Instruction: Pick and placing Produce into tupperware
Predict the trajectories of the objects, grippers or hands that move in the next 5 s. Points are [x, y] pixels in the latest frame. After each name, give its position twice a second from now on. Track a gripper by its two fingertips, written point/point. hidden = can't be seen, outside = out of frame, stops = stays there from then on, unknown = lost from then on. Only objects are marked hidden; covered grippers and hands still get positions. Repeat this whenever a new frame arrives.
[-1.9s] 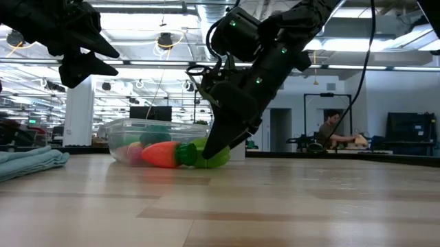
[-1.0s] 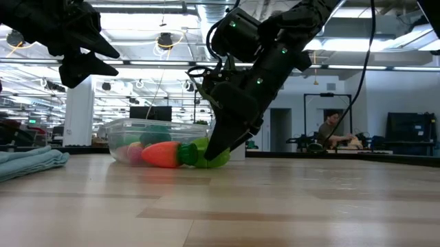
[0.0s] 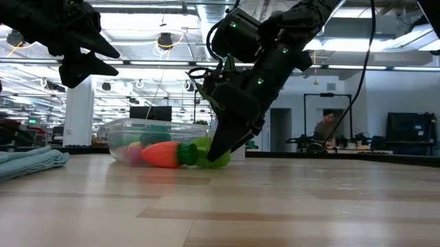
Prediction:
light green toy vegetable: [209, 152] [214, 136] [221, 115] [215, 68] [204, 45] [199, 37] [195, 42] [178, 64] [170, 84] [171, 98] [171, 110]
robot's right gripper: [210, 160]/[216, 160] [214, 154]/[219, 155] [228, 123]/[231, 127] [217, 63]/[222, 74] [201, 43]/[207, 57] [194, 35]/[202, 48] [194, 36]/[202, 48] [171, 68]/[182, 80] [164, 89]/[177, 99] [160, 98]/[173, 106] [161, 106]/[174, 114]

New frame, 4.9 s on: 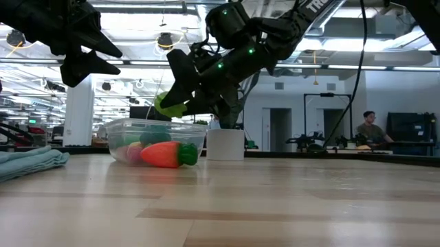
light green toy vegetable: [171, 105] [173, 132] [173, 143] [173, 143] [173, 143] [173, 143] [173, 143] [173, 143] [173, 143] [173, 143] hidden
dark green toy pepper: [155, 138] [147, 136] [143, 136] stops
robot's left gripper: [120, 71]/[121, 56] [120, 71]/[121, 56] [120, 69]/[120, 53] [120, 69]/[120, 53] [116, 72]/[114, 57] [106, 69]/[98, 53] [107, 70]/[99, 55] [109, 70]/[101, 56] [110, 71]/[104, 57] stops
robot's right gripper: [161, 106]/[174, 114] [158, 103]/[172, 113] [157, 86]/[170, 99] [190, 81]/[196, 92] [180, 116]/[191, 124] [180, 121]/[196, 128] [180, 123]/[195, 126] [178, 126]/[193, 129] [172, 120]/[187, 125] [167, 140]/[183, 143] [160, 140]/[177, 144]

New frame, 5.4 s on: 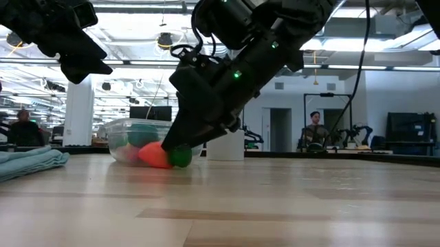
orange toy carrot: [165, 155] [163, 154] [163, 154] [163, 154] [156, 148] [136, 130] [133, 112] [145, 106] [156, 103] [164, 102] [157, 93]
robot's left gripper: [111, 71]/[105, 57] [111, 71]/[106, 57] [111, 71]/[106, 57] [111, 71]/[106, 57] [111, 71]/[106, 57] [112, 70]/[107, 56] [118, 59]/[113, 43] [122, 44]/[117, 26] [114, 23]/[106, 4] stops
robot's right gripper: [165, 147]/[180, 149] [172, 154]/[186, 155] [176, 157]/[188, 157] [180, 159]/[188, 159] [178, 158]/[186, 159] [156, 132]/[165, 136] [152, 114]/[160, 118] [157, 104]/[164, 107] [173, 101]/[180, 104] [176, 103]/[182, 105] [163, 90]/[170, 93]

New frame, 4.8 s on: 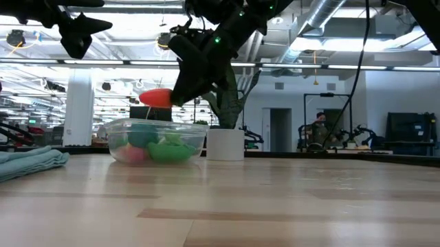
orange toy carrot: [161, 98] [151, 86] [144, 93] [144, 98] [143, 105] [133, 139] stops
robot's left gripper: [112, 25]/[104, 6] [113, 26]/[105, 7] [114, 27]/[107, 9] [113, 29]/[107, 12] [113, 30]/[107, 12] [113, 29]/[107, 12] [113, 29]/[107, 12] [113, 30]/[107, 12] [106, 53]/[101, 38] [112, 36]/[106, 21] [114, 34]/[108, 19]
robot's right gripper: [172, 100]/[179, 102] [161, 88]/[169, 91] [152, 96]/[161, 99] [153, 101]/[161, 105] [153, 102]/[162, 105] [154, 106]/[166, 111] [155, 98]/[168, 104] [162, 53]/[173, 64] [196, 24]/[204, 37] [230, 2]/[232, 15] outside/[273, 15]

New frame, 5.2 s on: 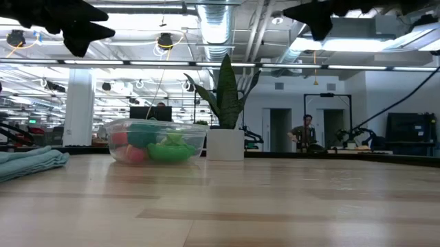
robot's left gripper: [115, 33]/[108, 19] [116, 12]/[109, 2] [107, 7]/outside [104, 3]/outside outside outside [108, 4]/outside [109, 9]/outside stops
robot's right gripper: outside/[282, 13] [299, 5]/[290, 26] [311, 9]/[301, 30] [320, 1]/[309, 22] [315, 8]/[306, 27] [313, 11]/[305, 29] [323, 21]/[313, 39] [329, 29]/[318, 47] [334, 36]/[323, 54] [349, 28]/[336, 47] [354, 32]/[341, 51]

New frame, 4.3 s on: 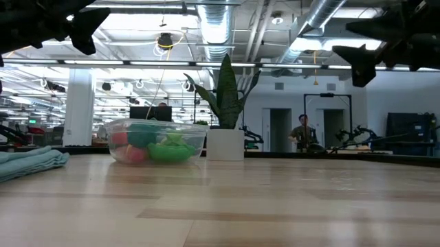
robot's left gripper: [110, 11]/outside [110, 11]/outside [109, 10]/outside [110, 11]/outside [113, 18]/[103, 5] [113, 20]/[103, 7] [113, 38]/[101, 28] [110, 20]/[100, 13] [110, 45]/[97, 40] [110, 53]/[97, 48] [111, 55]/[99, 49]
robot's right gripper: [343, 30]/[331, 49] [354, 30]/[341, 50] [360, 33]/[345, 53] [365, 42]/[349, 62] [362, 55]/[346, 66] [361, 60]/[345, 71] stops

